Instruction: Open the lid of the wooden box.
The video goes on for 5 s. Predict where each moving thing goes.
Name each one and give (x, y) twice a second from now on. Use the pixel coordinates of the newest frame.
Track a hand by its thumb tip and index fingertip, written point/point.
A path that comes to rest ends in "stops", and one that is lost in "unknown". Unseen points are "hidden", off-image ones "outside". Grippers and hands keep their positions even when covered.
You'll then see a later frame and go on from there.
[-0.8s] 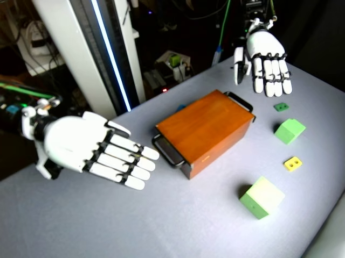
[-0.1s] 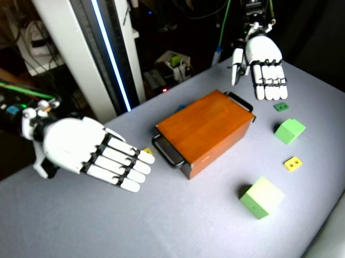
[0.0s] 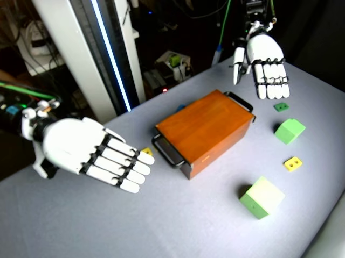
wooden box with hinged lid: (204, 133) (204, 133) (204, 133) (204, 133) (204, 133) (204, 133) (204, 133) (204, 133) (208, 127) (215, 130) (231, 158)
left white robot hand: (125, 142)/(153, 161) (126, 142)/(154, 162) (128, 143)/(156, 163) (131, 144)/(158, 162) (133, 144)/(160, 162) (137, 141)/(166, 161) (137, 142)/(167, 161) (140, 140)/(168, 157) (140, 132)/(170, 148) (143, 130)/(174, 145) (150, 139)/(182, 154)
right white robot hand: (236, 83)/(262, 98) (233, 83)/(255, 100) (228, 83)/(247, 101) (225, 83)/(244, 101) (224, 84)/(243, 101) (219, 88)/(237, 103) (218, 88)/(237, 104) (219, 88)/(239, 104) (220, 82)/(242, 96) (224, 78)/(248, 88) (238, 87)/(267, 97)

